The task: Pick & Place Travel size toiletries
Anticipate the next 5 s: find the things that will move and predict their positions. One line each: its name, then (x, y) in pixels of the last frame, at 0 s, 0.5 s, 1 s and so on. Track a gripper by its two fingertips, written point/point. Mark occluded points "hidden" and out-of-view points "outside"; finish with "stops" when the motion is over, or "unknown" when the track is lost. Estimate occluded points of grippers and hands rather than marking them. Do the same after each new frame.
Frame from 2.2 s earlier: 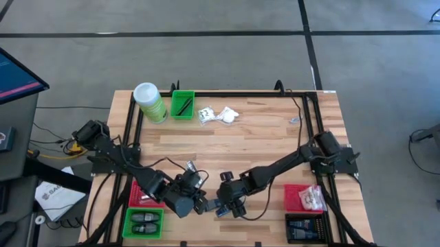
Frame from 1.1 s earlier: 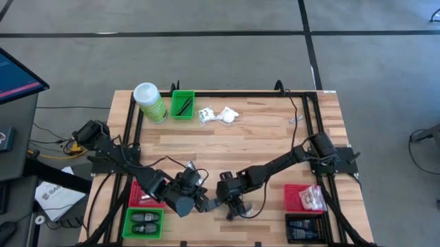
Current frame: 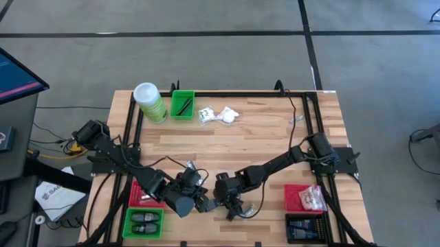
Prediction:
dark toiletry tube: (216, 202) (216, 202) (214, 193) (215, 156) (225, 118) (229, 121) (230, 114) (230, 110) (224, 113) stops
robot's left gripper: (208, 190)/(208, 190) (208, 190)/(208, 190) (206, 173)/(206, 173) (198, 169)/(199, 169) (211, 153)/(212, 155) (225, 133)/(229, 142) (228, 119)/(229, 130) (229, 110)/(229, 121) stops
robot's right gripper: (221, 206)/(219, 198) (223, 203)/(222, 198) (221, 193)/(221, 187) (223, 161)/(224, 156) (234, 128)/(234, 123) (241, 129)/(240, 124) (238, 127)/(237, 123) (237, 123)/(237, 119) (231, 125)/(231, 121) stops

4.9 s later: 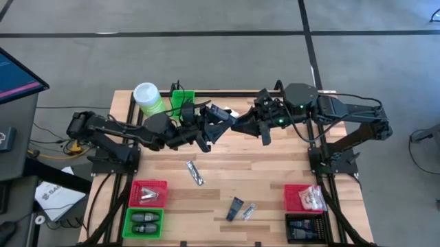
dark toiletry tube: (223, 115) (223, 115) (223, 115) (224, 118) (226, 131) (223, 151) (213, 180) (201, 200) (199, 213) (218, 194) (230, 188)
robot's left gripper: (232, 111)/(233, 121) (232, 114)/(232, 119) (232, 115)/(232, 119) (232, 115)/(233, 119) (234, 127)/(233, 132) (233, 147)/(230, 152) (221, 182)/(215, 187) (208, 205)/(201, 209) (205, 218)/(199, 221) (223, 199)/(220, 203) (241, 191)/(240, 196)
robot's right gripper: (232, 128)/(232, 124) (232, 128)/(232, 124) (232, 128)/(232, 124) (238, 126)/(236, 118) (268, 103)/(264, 96) (281, 119)/(272, 112) (267, 150)/(256, 141) (230, 159)/(219, 152) (233, 184)/(226, 178) (257, 187)/(253, 174) (275, 181)/(276, 166)

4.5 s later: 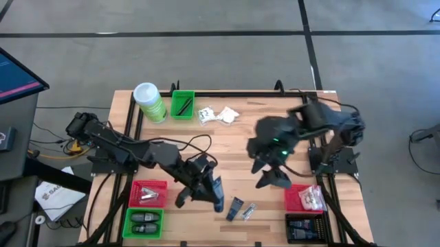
dark toiletry tube: (218, 194) (230, 188) (242, 182) (242, 184) (235, 186) (233, 185) (232, 182) (231, 180) (231, 179) (231, 179) (237, 182)
robot's left gripper: (223, 199)/(220, 203) (241, 191)/(240, 196) (249, 182)/(249, 187) (248, 186)/(247, 191) (240, 186)/(239, 191) (239, 186)/(238, 191) (236, 180)/(235, 186) (236, 181)/(234, 187) (236, 181)/(235, 187) (236, 181)/(235, 187) (234, 179)/(233, 192)
robot's right gripper: (257, 187)/(253, 174) (275, 181)/(276, 166) (280, 190)/(283, 176) (268, 202)/(272, 188) (247, 192)/(252, 180) (239, 191)/(243, 179) (230, 198)/(233, 186) (226, 195)/(229, 183) (226, 192)/(228, 185) (227, 192)/(229, 186) (233, 194)/(234, 188)

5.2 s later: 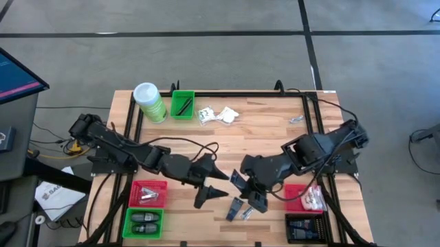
dark toiletry tube: (241, 185) (267, 202) (287, 205) (300, 225) (302, 231) stops
robot's left gripper: (230, 179)/(229, 194) (224, 181)/(225, 193) (224, 176)/(227, 188) (227, 170)/(231, 180) (228, 168)/(232, 176) (228, 164)/(232, 172) (228, 164)/(233, 171) (228, 164)/(233, 171) (228, 164)/(233, 171) (228, 162)/(233, 170) (232, 158)/(236, 168)
robot's right gripper: (241, 196)/(242, 191) (268, 210)/(268, 204) (288, 211)/(288, 204) (301, 229)/(301, 222) (311, 238)/(310, 231) (314, 237)/(313, 231) (315, 239)/(313, 231) (317, 236)/(315, 227) (314, 220)/(312, 211) (301, 185)/(300, 179) (293, 159)/(293, 154)

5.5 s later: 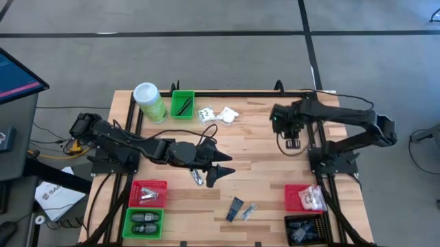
small silver nail clipper: hidden hidden (296, 119) (297, 119) (298, 119) (297, 119) (293, 120) (284, 124) (275, 136) (267, 142) (267, 142)
robot's right gripper: (287, 135)/(287, 130) (292, 122)/(295, 119) (293, 121)/(293, 121) (296, 112)/(296, 112) (300, 123)/(300, 123) (298, 120)/(298, 120) (292, 121)/(292, 121) (283, 126)/(283, 126) (274, 139)/(275, 139) (275, 139)/(275, 139) (270, 143)/(277, 141)

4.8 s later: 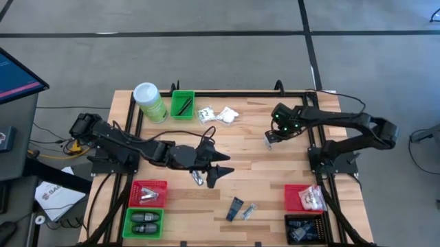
small silver nail clipper: (267, 142) hidden hidden hidden hidden hidden hidden hidden (245, 135) (248, 121) (249, 131)
robot's right gripper: (273, 141)/(277, 140) (263, 145)/(272, 141) (259, 149)/(268, 144) (269, 149)/(273, 144) (266, 146)/(268, 142) (264, 147)/(268, 140) (266, 151)/(268, 145) (263, 151)/(263, 149) (248, 140)/(249, 138) (248, 125)/(249, 124) (247, 127)/(247, 126)

